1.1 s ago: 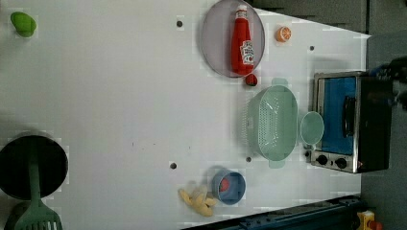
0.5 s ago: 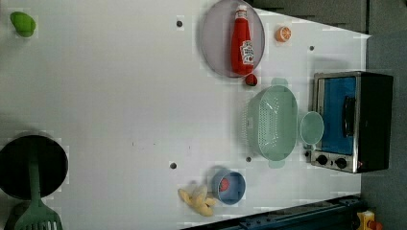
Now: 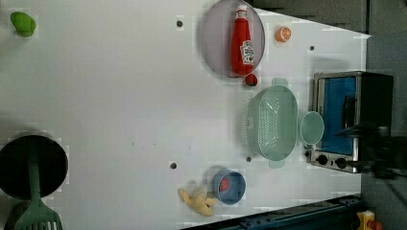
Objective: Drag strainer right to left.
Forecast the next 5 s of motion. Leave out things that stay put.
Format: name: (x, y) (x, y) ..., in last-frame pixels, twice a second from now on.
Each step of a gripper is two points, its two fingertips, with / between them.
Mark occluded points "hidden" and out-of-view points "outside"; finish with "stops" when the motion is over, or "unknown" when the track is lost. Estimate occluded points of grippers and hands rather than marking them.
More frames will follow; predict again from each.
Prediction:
green oval strainer: (272, 123) (271, 124) (271, 124) (269, 123) (263, 120) (256, 117) (237, 116) (228, 117) (206, 112) (185, 115) (168, 116)
black robot gripper: (336, 134)/(341, 164) (308, 131)/(311, 152) (280, 127)/(281, 140) (262, 123)/(262, 130) (255, 120)/(255, 126) (248, 118)/(247, 124) (228, 117)/(228, 123) (218, 116)/(218, 123) (196, 113)/(196, 119) (175, 116)/(175, 122) (158, 117)/(159, 126)

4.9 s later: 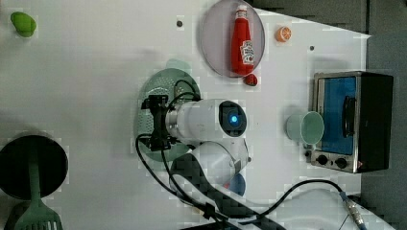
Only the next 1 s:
green oval strainer: (169, 116) (164, 117) (158, 119)
black robot gripper: (158, 116)/(158, 123) (156, 118)/(161, 136) (154, 120)/(163, 149)

